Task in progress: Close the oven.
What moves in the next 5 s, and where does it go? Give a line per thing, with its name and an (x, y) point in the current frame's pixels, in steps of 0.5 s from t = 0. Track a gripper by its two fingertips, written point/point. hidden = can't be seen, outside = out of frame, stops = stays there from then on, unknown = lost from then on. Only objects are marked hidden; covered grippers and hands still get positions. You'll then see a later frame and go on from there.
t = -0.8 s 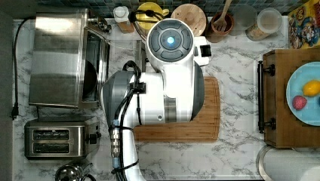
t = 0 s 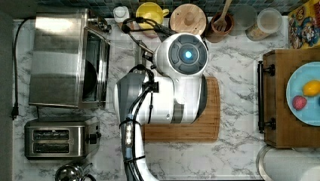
gripper: (165, 62)/(160, 61) (161, 73)/(157, 71) (174, 72)/(170, 71) (170, 77)/(167, 76) (154, 80)/(151, 79) (148, 71)/(146, 71) (153, 73)/(149, 73) (147, 79)/(144, 78) (147, 79)/(144, 78) (146, 78)/(143, 78) (145, 77)/(142, 76)

